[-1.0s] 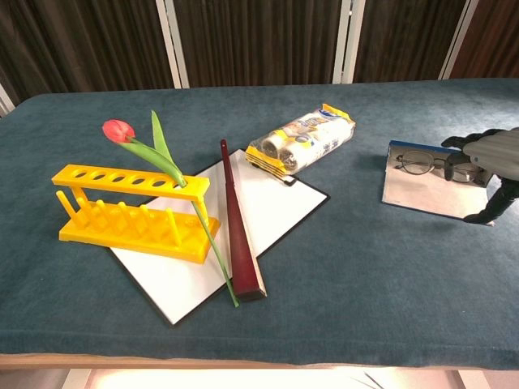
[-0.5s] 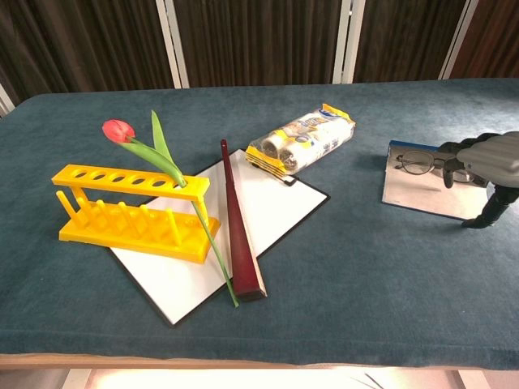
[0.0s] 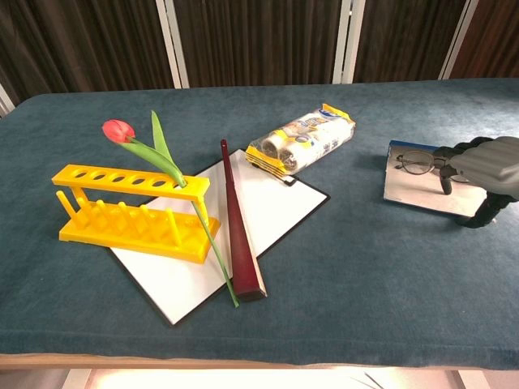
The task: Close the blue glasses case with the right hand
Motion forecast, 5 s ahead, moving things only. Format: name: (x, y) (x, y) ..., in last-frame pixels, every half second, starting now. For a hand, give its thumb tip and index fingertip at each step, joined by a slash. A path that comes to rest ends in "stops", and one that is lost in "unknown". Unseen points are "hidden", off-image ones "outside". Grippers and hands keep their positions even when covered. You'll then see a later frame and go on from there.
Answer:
blue glasses case: (440, 179) (440, 178) (441, 174) (440, 169) (440, 169) (449, 165) (470, 156) (478, 156) (480, 163) stops
right robot hand: (458, 221)/(448, 193) (461, 220)/(456, 195) (467, 210)/(464, 193) (471, 197)/(475, 181) (464, 192)/(469, 176) (471, 180)/(467, 154) (498, 155)/(496, 132) (507, 153)/(506, 132) (517, 171)/(517, 149) outside outside

